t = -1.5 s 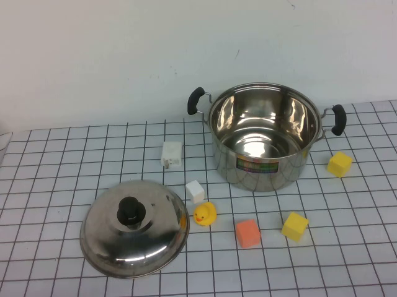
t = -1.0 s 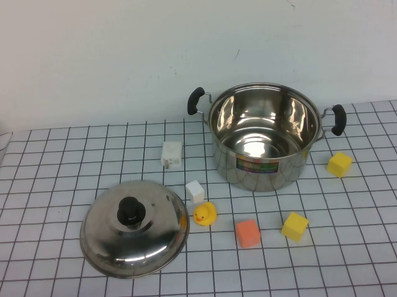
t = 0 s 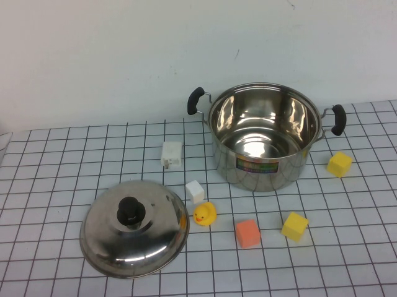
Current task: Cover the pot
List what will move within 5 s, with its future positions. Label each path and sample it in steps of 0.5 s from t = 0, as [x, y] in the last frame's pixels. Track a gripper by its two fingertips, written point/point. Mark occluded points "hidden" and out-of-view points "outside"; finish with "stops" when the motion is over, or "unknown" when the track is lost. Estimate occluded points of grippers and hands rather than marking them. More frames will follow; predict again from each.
robot's left gripper: outside outside outside outside outside [52, 136]/[52, 136] [86, 147]/[90, 147] [105, 183]/[134, 189] [116, 206]/[143, 210] [115, 189]/[143, 192] [119, 200]/[142, 202]

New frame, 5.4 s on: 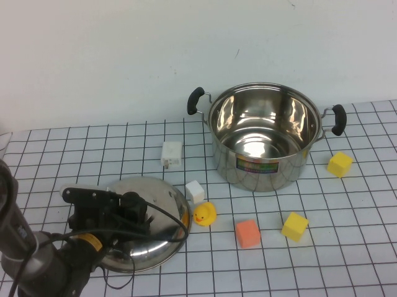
steel lid with black knob: [136, 224] [137, 225] [137, 225] [135, 217] [125, 181] [158, 121] [223, 102] [252, 108] [268, 110] [274, 110] [271, 101]
robot's left gripper: [122, 195]/[142, 195] [120, 193]/[146, 193] [123, 184]/[149, 184] [129, 188]/[145, 188] [109, 150]/[126, 150] [135, 77]/[152, 76] [226, 51]/[243, 52] [261, 62]/[278, 64] [273, 66]/[290, 68] [285, 66]/[302, 70] [289, 66]/[305, 72]

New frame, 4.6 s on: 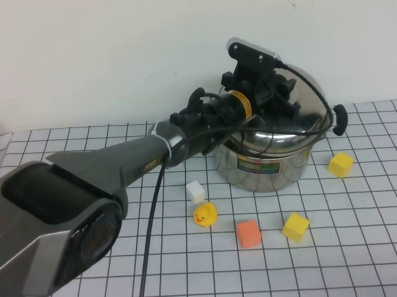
steel lid with black knob: [274, 110] [270, 99] [266, 89] [265, 92] [265, 98] [267, 114] [274, 122] [273, 124] [273, 126] [272, 127] [269, 129]
steel pot with black handles: [265, 136] [266, 136] [267, 137] [267, 137] [267, 137] [267, 138] [272, 144] [272, 146] [271, 147] stops
robot's left gripper: [286, 65]/[303, 70] [289, 67]/[305, 72] [277, 48]/[294, 53] [275, 43]/[292, 48] [275, 54]/[291, 59] [277, 73]/[293, 78] [280, 84]/[296, 86] [281, 85]/[297, 90] [279, 87]/[295, 90] [277, 90]/[293, 92] [276, 92]/[293, 94]

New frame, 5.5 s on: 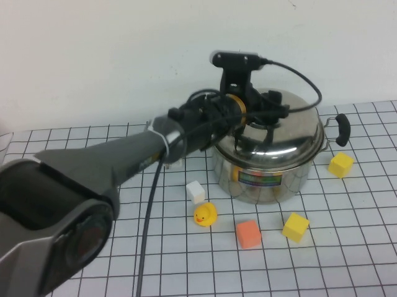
robot's left gripper: [260, 86]/[289, 86] [242, 41]/[260, 41] outside outside outside outside outside outside outside stops

